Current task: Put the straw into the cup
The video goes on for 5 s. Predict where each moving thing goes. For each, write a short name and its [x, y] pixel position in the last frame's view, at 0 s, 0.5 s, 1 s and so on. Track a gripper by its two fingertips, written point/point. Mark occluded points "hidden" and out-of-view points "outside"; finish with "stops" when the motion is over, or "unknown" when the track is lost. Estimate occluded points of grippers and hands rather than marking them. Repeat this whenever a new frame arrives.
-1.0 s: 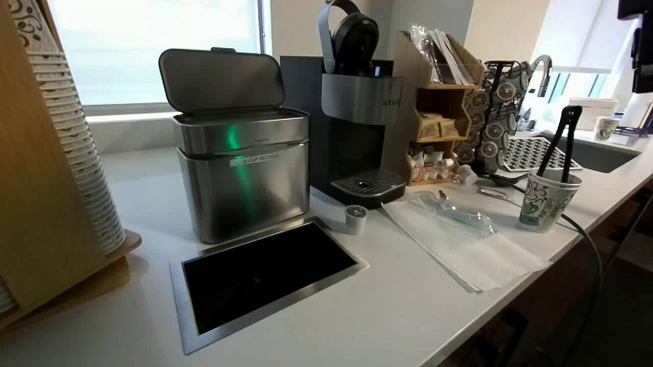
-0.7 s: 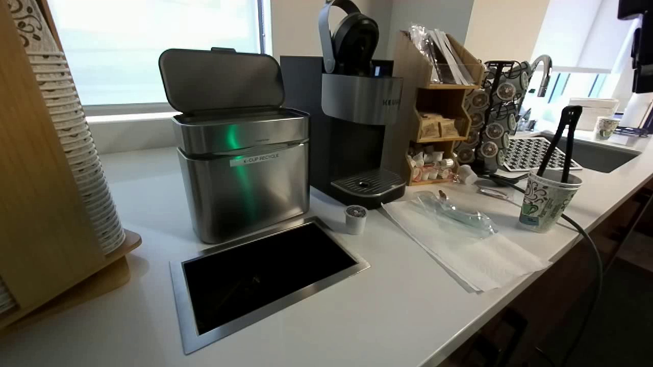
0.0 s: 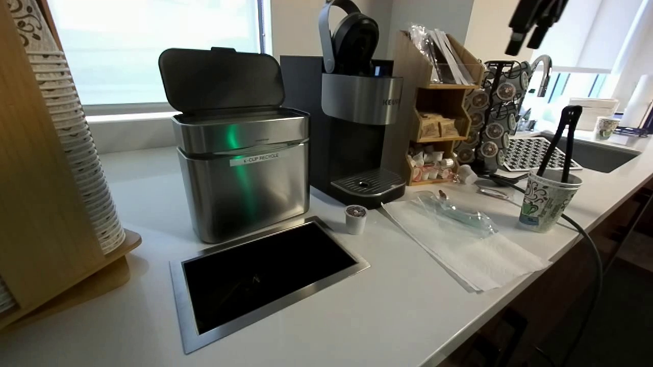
white wrapped straw: [446, 58] [446, 58] [446, 58] [446, 58] [446, 58] [446, 58] [446, 58] [447, 59] [458, 4] hidden [540, 12]
gripper: [530, 47]/[510, 54] [480, 20]/[451, 28] [481, 27]/[449, 32] [478, 43]/[449, 44] [463, 56]/[440, 56] [454, 62]/[441, 62] [447, 55]/[438, 55] [443, 54]/[442, 54] outside outside outside

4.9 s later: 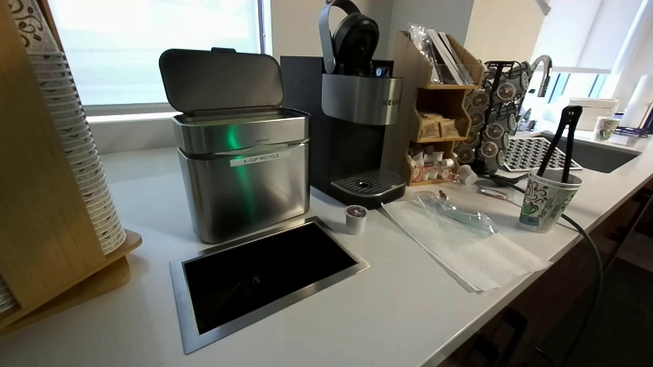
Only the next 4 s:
white wrapped straw: [539, 1] [549, 82] [559, 162] [528, 168] [521, 166] [528, 156] [497, 159] [463, 162] [448, 183]
patterned paper cup: [547, 201] [547, 201] [547, 201] [534, 195] [526, 189] [516, 195] [518, 202] stops
black plastic tongs: [557, 158] [557, 158] [557, 158] [528, 161] [508, 164] [484, 184] [478, 194] stops
gripper: outside [549, 61]/[549, 62] [551, 156]/[550, 156] [511, 170]/[510, 171] [517, 164]/[516, 165] [531, 150]/[531, 150] [507, 155]/[506, 155] [466, 161]/[465, 161] [464, 154]/[451, 158]

